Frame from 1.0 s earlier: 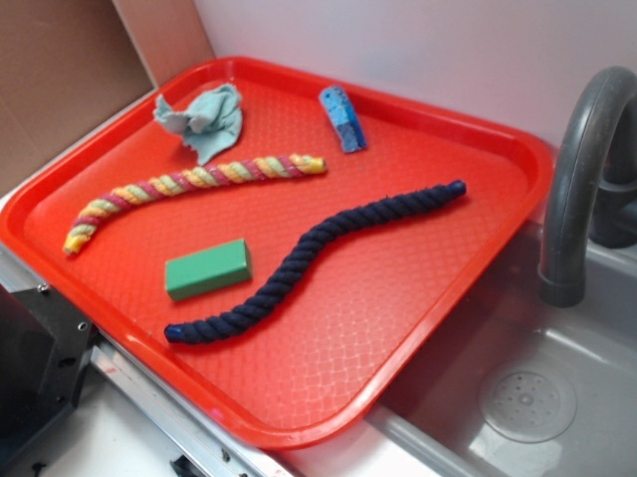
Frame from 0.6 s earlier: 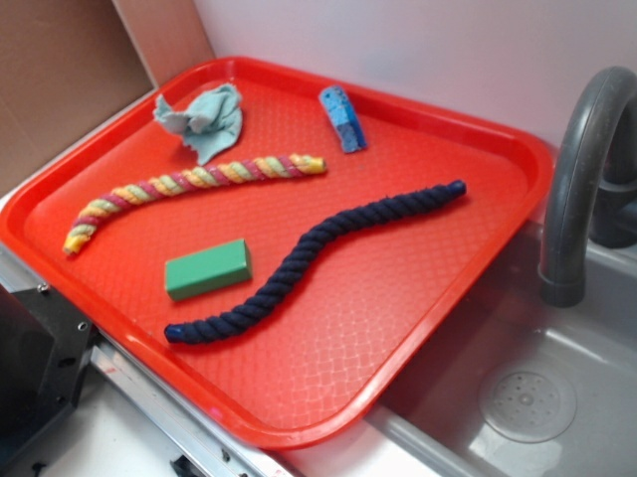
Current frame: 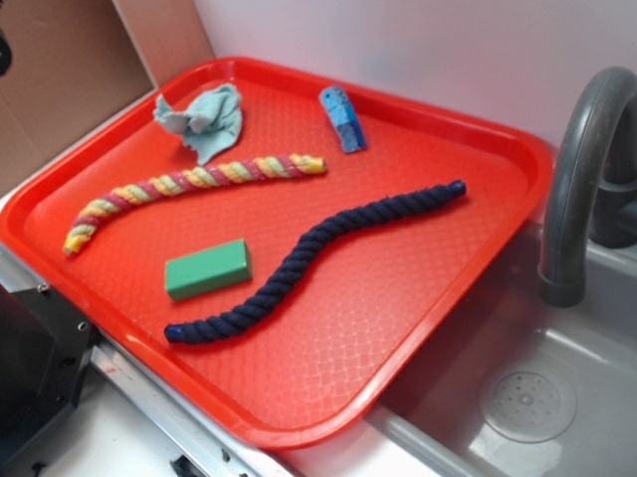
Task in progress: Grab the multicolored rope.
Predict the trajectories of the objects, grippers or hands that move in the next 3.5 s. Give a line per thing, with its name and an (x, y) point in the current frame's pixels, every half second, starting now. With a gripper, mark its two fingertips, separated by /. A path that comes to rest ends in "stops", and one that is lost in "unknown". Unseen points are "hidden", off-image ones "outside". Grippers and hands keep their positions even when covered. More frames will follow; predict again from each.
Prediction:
multicolored rope: (185, 184) (185, 184) (185, 184) (185, 184) (185, 184) (185, 184) (171, 164) (141, 123)
robot's right gripper: outside/(4, 52) (87, 51)/(87, 94) (141, 102)/(142, 146) (167, 144)/(166, 187) (173, 168)/(168, 212) (185, 176)/(180, 210) (178, 181)/(176, 201) (114, 92)/(124, 109)

